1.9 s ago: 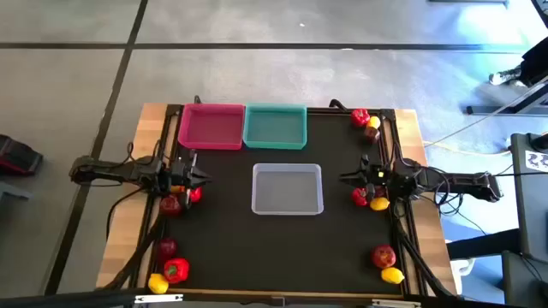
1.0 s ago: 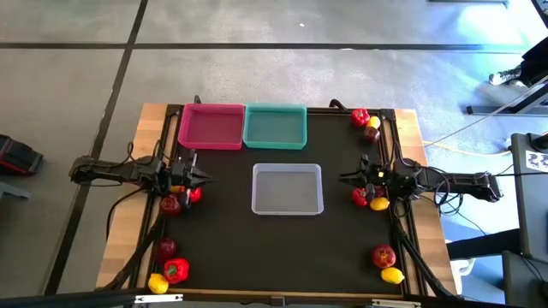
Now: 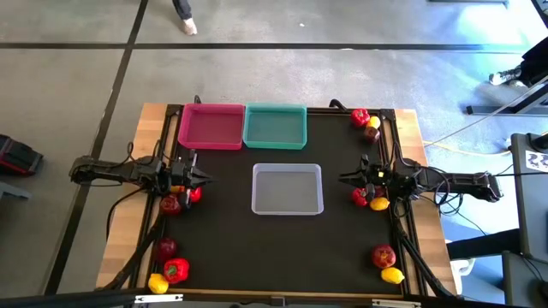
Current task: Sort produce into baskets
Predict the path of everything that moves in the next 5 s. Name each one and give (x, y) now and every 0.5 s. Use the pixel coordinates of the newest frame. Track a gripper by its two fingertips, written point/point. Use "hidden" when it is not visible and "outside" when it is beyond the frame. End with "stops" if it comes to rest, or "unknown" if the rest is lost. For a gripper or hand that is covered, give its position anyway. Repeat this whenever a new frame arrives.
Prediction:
left gripper: (217, 178)/(217, 181) (208, 169)/(208, 172) (199, 158)/(198, 161) (215, 151)/(215, 153) (218, 145)/(217, 149) (218, 136)/(217, 149) (221, 138)/(224, 157) (220, 150)/(224, 168) (211, 167)/(216, 185) (205, 174)/(207, 192) (195, 181)/(195, 201)

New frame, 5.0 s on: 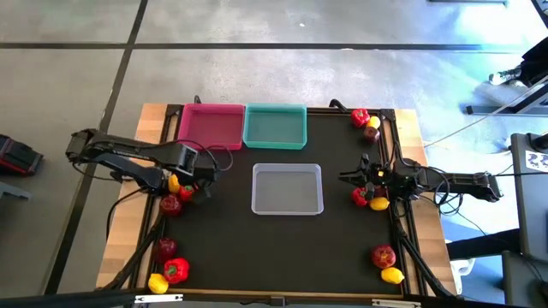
red bell pepper: (190, 192) (189, 192) (188, 192) (196, 186) (201, 164) (204, 139) (203, 124) (201, 130) stops
left gripper: (195, 181)/(195, 201) (192, 183)/(192, 203) (188, 186)/(190, 203) (195, 180)/(200, 196) (198, 159)/(205, 173) (199, 135)/(209, 147) (197, 122)/(209, 132) (195, 127)/(208, 137) (192, 128)/(209, 140) (192, 122)/(212, 137) (200, 118)/(220, 133)

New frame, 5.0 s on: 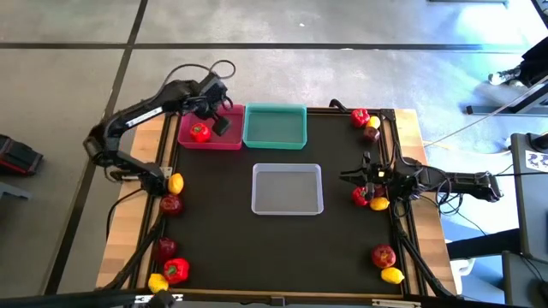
red bell pepper: (362, 195) (362, 195) (362, 195) (362, 195) (362, 195) (362, 195) (362, 195) (362, 194) (353, 190) (339, 182) (323, 177)
left gripper: (200, 118)/(220, 133) (224, 134)/(234, 151) (253, 141)/(260, 159) (255, 142)/(262, 162) (255, 143)/(263, 163) (255, 143)/(263, 163) (255, 143)/(263, 163) (255, 143)/(263, 163) (255, 145)/(263, 165) (256, 150)/(263, 169) (259, 156)/(265, 178)
right gripper: (340, 172)/(339, 177) (344, 169)/(343, 174) (349, 164)/(348, 170) (345, 163)/(343, 177) (349, 167)/(347, 185) (360, 175)/(358, 195) (361, 184)/(359, 204) (361, 186)/(359, 205) (352, 183)/(350, 200) (337, 175)/(335, 192) (321, 170)/(319, 187)

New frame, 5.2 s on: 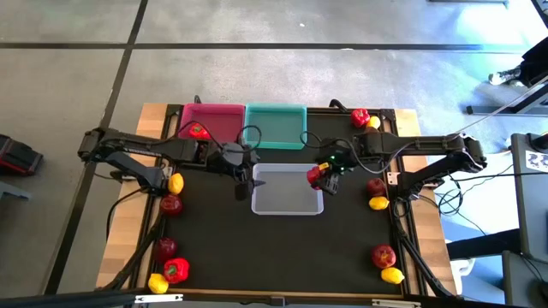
red bell pepper: (317, 176) (308, 194) (307, 215) (303, 219) (301, 217) (303, 215) (301, 221) (298, 229) (293, 221) stops
translucent white basket: (287, 189) (287, 189) (287, 189) (286, 186) (285, 181) (284, 176) stops
left gripper: (261, 159)/(266, 182) (263, 174)/(265, 198) (260, 183)/(263, 206) (259, 185)/(261, 208) (259, 185)/(261, 208) (259, 185)/(261, 208) (260, 188)/(262, 211) (261, 192)/(262, 216) (266, 195)/(267, 219) (282, 202)/(281, 224) (300, 208)/(293, 231)
right gripper: (314, 169)/(313, 186) (307, 187)/(308, 204) (304, 207)/(308, 225) (301, 211)/(305, 229) (299, 209)/(302, 227) (300, 207)/(303, 225) (299, 213)/(302, 230) (297, 220)/(300, 238) (291, 212)/(296, 231) (301, 209)/(306, 229) (319, 215)/(323, 235)

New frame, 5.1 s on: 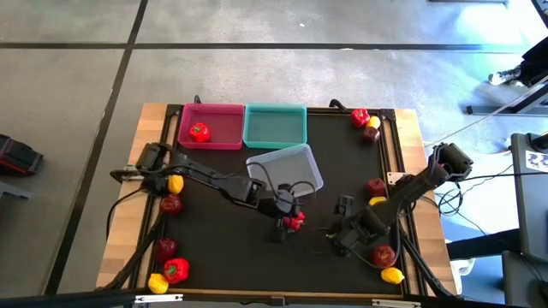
red bell pepper: (293, 220) (286, 225) (285, 223) (282, 228) (282, 222) (270, 205) (256, 168) (244, 134) (237, 114) (234, 107) (231, 109)
left gripper: (303, 210)/(295, 232) (295, 217)/(283, 237) (292, 216)/(281, 233) (288, 222)/(277, 237) (288, 214)/(279, 230) (274, 197)/(268, 213) (256, 161)/(258, 177) (241, 127)/(250, 142) (232, 107)/(244, 119) (227, 101)/(241, 112) (225, 104)/(239, 115)
right gripper: (323, 216)/(326, 236) (329, 220)/(335, 240) (328, 220)/(334, 240) (327, 220)/(333, 240) (326, 219)/(332, 240) (325, 216)/(330, 236) (324, 209)/(328, 228) stops

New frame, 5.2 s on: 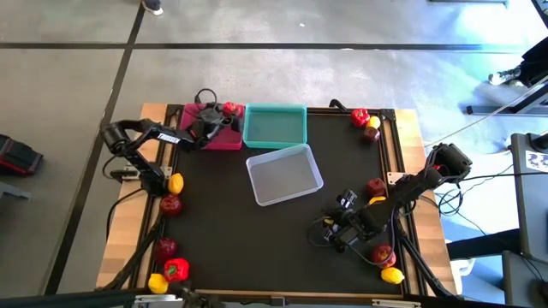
left gripper: (223, 105)/(238, 116) (224, 106)/(239, 118) (222, 106)/(240, 120) (223, 107)/(244, 122) (228, 121)/(244, 139) (229, 154)/(236, 175) (226, 175)/(228, 197) (218, 180)/(219, 200) (209, 189)/(208, 209) (201, 199)/(197, 218) (193, 206)/(188, 226)
right gripper: (323, 208)/(327, 225) (323, 208)/(327, 225) (323, 208)/(327, 225) (323, 208)/(327, 225) (322, 206)/(325, 223) (319, 201)/(320, 218) (317, 198)/(317, 216) stops

